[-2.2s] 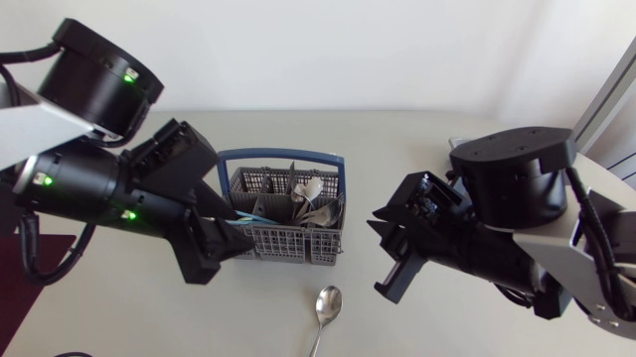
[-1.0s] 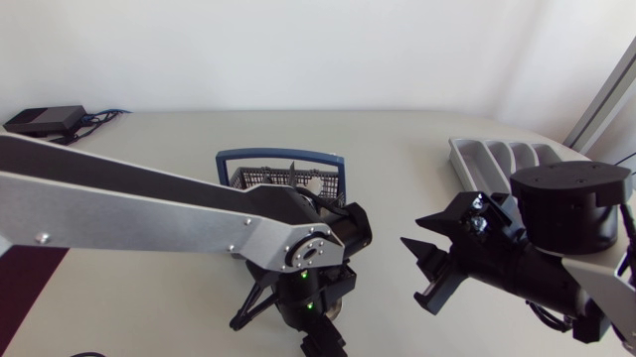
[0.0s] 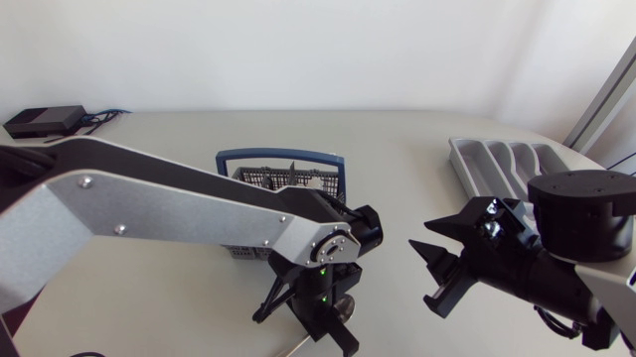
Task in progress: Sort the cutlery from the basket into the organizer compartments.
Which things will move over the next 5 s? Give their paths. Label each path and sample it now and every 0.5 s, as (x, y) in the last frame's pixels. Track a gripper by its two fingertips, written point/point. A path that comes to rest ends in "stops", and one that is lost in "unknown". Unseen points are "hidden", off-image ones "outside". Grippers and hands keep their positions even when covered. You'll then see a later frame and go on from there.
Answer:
large metal spoon: (314, 334) (332, 266) (350, 197) (364, 141) (366, 134) (368, 127) (374, 124) (394, 139) (423, 150) (491, 141) (521, 141)
robot's left gripper: (308, 338)/(311, 341) (309, 326)/(309, 326) (355, 221)/(355, 222) (375, 142)/(375, 142) (380, 133)/(380, 133) (379, 128)/(379, 128) (373, 116)/(387, 114) (362, 94)/(394, 88) outside (256, 82)/(289, 95) (222, 136)/(250, 159)
robot's right gripper: (409, 245)/(425, 227) (415, 245)/(431, 228) (424, 219)/(442, 203) (385, 184)/(402, 172) (362, 157)/(378, 151) (357, 157)/(362, 154) (357, 162)/(358, 161) (363, 173)/(363, 173) (417, 187)/(417, 187) (485, 174)/(485, 174) (505, 174)/(505, 174)

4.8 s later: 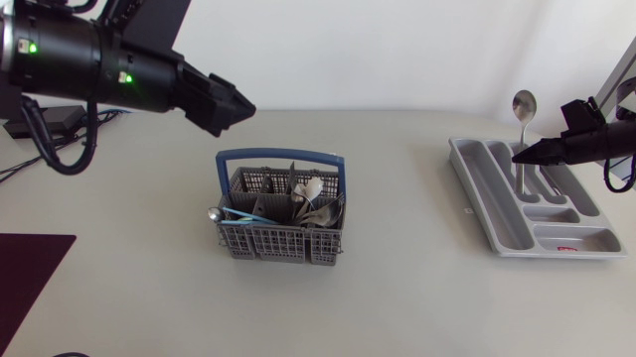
large metal spoon: (523, 138) (519, 147) (544, 137) (521, 155) (515, 161) (510, 167) (505, 173) (505, 173) hidden hidden hidden
robot's left gripper: (227, 105)/(257, 123) (200, 150)/(226, 173) (197, 161)/(222, 184) (195, 168)/(220, 192) (195, 180)/(219, 204) (195, 182)/(220, 207) (188, 189)/(211, 217) (193, 220)/(213, 251) (211, 214)/(230, 246) (226, 219)/(238, 240) (237, 231)/(241, 237)
robot's right gripper: (509, 162)/(509, 162) (511, 167)/(511, 167) (532, 159)/(532, 159) (512, 179)/(512, 179) (497, 181)/(497, 181) (496, 185)/(498, 186) (500, 166)/(525, 164) (461, 173)/(493, 159) (421, 202)/(451, 178) (410, 208)/(441, 182) (408, 211)/(439, 184)

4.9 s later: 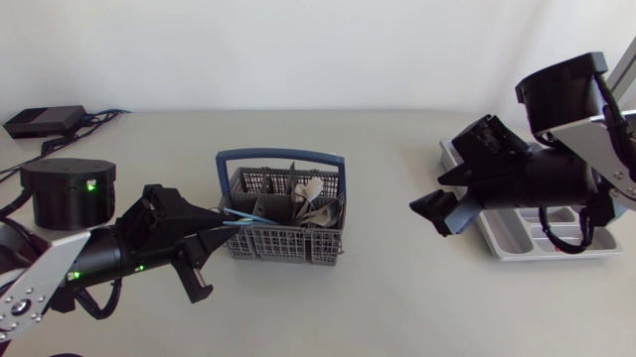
blue plastic chopstick: (252, 217) (248, 212) (221, 186) (233, 193) (260, 205) (266, 201) (266, 200) (326, 185) (402, 165) (468, 150) (486, 159)
robot's left gripper: (235, 228)/(241, 239) (235, 227)/(235, 228) (202, 190)/(202, 190) (201, 181)/(201, 182) (239, 195)/(239, 195) (242, 191)/(242, 191) (242, 187)/(242, 187) (182, 78)/(184, 79) (180, 194)/(195, 228) (221, 221)/(235, 259) (231, 223)/(240, 244)
robot's right gripper: (408, 210)/(439, 183) (404, 212)/(435, 185) (390, 222)/(418, 191) (335, 221)/(364, 176) (278, 239)/(305, 187) (266, 226)/(279, 201) (272, 219)/(273, 216) (284, 232)/(285, 231) (406, 167)/(406, 166) (465, 157)/(466, 157) (480, 162)/(480, 162)

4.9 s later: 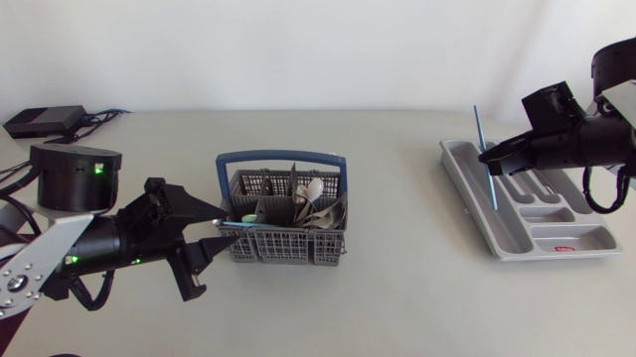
blue plastic chopstick: (485, 158) (491, 164) (497, 170) (500, 178) (492, 191) (483, 204) hidden hidden hidden hidden hidden
blue plastic chopstick: (250, 225) (250, 222) (250, 218) (249, 212) (247, 195) (244, 178) (259, 187) (273, 197) (281, 203) (282, 204) (339, 180)
robot's left gripper: (229, 222)/(240, 246) (236, 225)/(241, 236) (242, 229)/(243, 230) (233, 210)/(233, 210) (211, 181)/(211, 181) (214, 169)/(214, 169) (221, 169)/(221, 169) (244, 180)/(244, 180) (257, 189)/(257, 189) (258, 183)/(258, 184) (199, 77)/(199, 77)
robot's right gripper: (479, 160)/(479, 160) (486, 162)/(486, 162) (498, 160)/(499, 160) (495, 185)/(495, 185) (486, 196)/(493, 195) (456, 151)/(485, 139) (365, 182)/(391, 145) (307, 237)/(324, 193) (288, 230)/(297, 208) (290, 220)/(291, 218) (332, 217)/(333, 215)

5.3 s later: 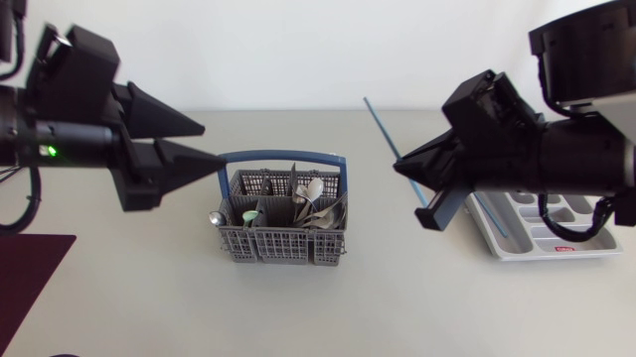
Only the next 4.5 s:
blue plastic chopstick: (397, 157) (501, 155) (504, 188) (496, 197) (488, 206) stops
green plastic spoon: (247, 224) (247, 224) (247, 224) (247, 224) (247, 224) (245, 204) (243, 179) (240, 154) (259, 147) (282, 145)
robot's left gripper: (207, 141)/(228, 176) (227, 189)/(241, 229) (235, 191)/(246, 229) (243, 201)/(250, 230) (250, 214)/(252, 226) (248, 218)/(248, 219) (228, 184)/(228, 184) (216, 132)/(216, 132) (255, 116)/(255, 116) (269, 128)/(269, 128)
robot's right gripper: (396, 169)/(397, 167) (495, 163)/(496, 163) (499, 195)/(500, 195) (487, 205)/(493, 205) (483, 190)/(515, 187) (473, 181)/(509, 174) (452, 176)/(489, 163) (383, 175)/(424, 144) (318, 170)/(350, 139) (282, 159)/(309, 132)

